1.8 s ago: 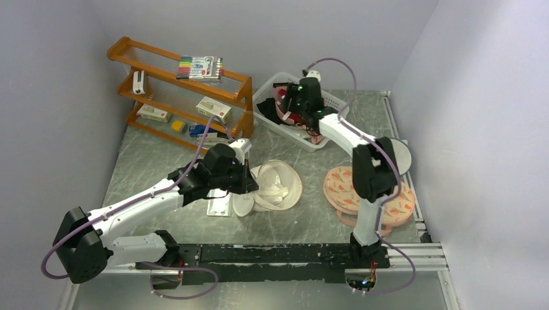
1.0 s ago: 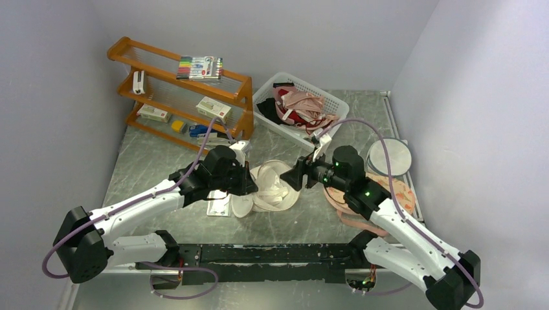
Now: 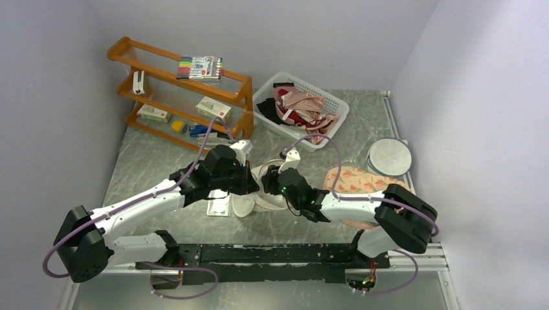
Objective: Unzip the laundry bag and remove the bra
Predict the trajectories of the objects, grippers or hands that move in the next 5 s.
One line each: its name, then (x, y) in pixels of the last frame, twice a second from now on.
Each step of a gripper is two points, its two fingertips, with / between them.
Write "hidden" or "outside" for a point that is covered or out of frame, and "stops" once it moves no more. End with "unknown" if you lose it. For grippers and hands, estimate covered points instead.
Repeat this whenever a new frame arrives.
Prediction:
white bra: (274, 189) (273, 188) (272, 187) (273, 185) (276, 176) (291, 152) (333, 140) (285, 99) (280, 92) (291, 104) (294, 109)
robot's right gripper: (262, 177)/(271, 175) (260, 170)/(268, 170) (260, 168)/(261, 168) (268, 185)/(269, 184) (278, 153)/(279, 153) (302, 115)/(302, 114) (342, 101)/(343, 101) (297, 68)/(298, 68) (297, 65)/(297, 65) (322, 116)/(322, 116) (318, 116)/(320, 116)

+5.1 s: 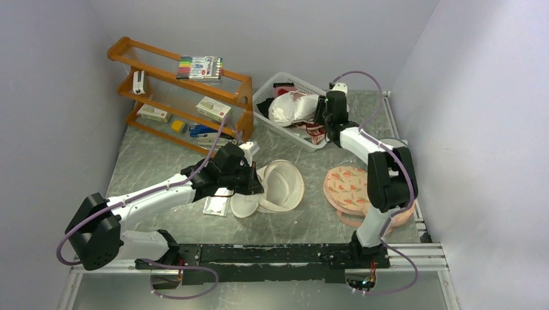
round cream mesh laundry bag: (270, 188) (271, 188) (272, 188) (271, 188) (269, 188) (269, 187) (269, 186) (269, 186) (268, 187) (263, 184) (260, 171)
white bra: (293, 109) (294, 113) (294, 117) (296, 119) stops
robot's left gripper: (263, 191)/(263, 191) (263, 191)/(263, 191) (264, 191)/(264, 191) (266, 191)/(266, 191) (257, 185)/(271, 190) (242, 188)/(259, 193) (225, 207)/(243, 200) (225, 216)/(236, 203) (236, 211)/(239, 208) (230, 183)/(230, 183) (229, 166)/(229, 166)
robot's right gripper: (317, 113)/(325, 114) (306, 123)/(325, 125) (292, 113)/(302, 115) (297, 117)/(309, 120) (298, 131)/(318, 131) (285, 176)/(306, 171) (295, 174)/(301, 173) (294, 172)/(298, 171) (294, 171)/(298, 170) (290, 166)/(292, 166) (278, 172)/(294, 171)

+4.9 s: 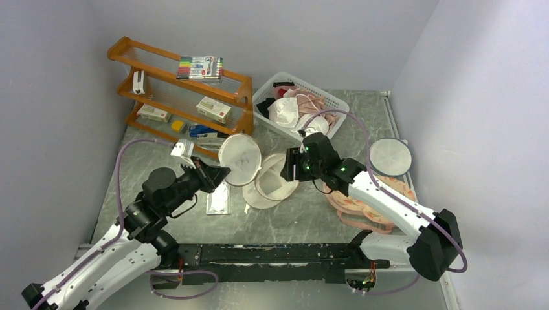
round cream mesh laundry bag: (259, 171) (262, 167) (262, 167) (261, 168) (260, 170) (264, 169) (265, 170) (266, 174) (266, 177) stops
robot's left gripper: (229, 168)/(229, 168) (232, 159)/(232, 159) (231, 155)/(231, 155) (231, 157)/(231, 157) (230, 157)/(240, 165) (218, 150)/(234, 162) (204, 146)/(222, 154) (205, 147)/(223, 155) (207, 148)/(225, 156) (208, 150)/(227, 158) (210, 150)/(230, 159)
robot's right gripper: (281, 174)/(295, 172) (260, 147)/(278, 152) (224, 137)/(241, 150) (230, 141)/(237, 146) (239, 145)/(240, 146) (257, 154)/(258, 155) (266, 162)/(267, 162) (273, 169)/(273, 169) (277, 182)/(280, 183) (280, 176)/(289, 177) (301, 168)/(315, 169)

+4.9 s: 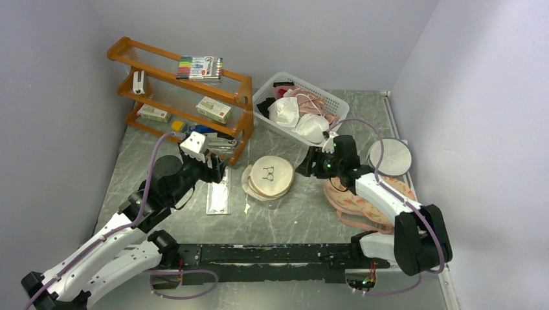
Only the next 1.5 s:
robot's left gripper: (209, 150)/(228, 158) (207, 150)/(228, 157) (180, 114)/(204, 117) (143, 94)/(173, 100)
robot's right gripper: (296, 170)/(309, 171) (311, 142)/(332, 141) (333, 128)/(362, 125) (363, 119)/(396, 117)

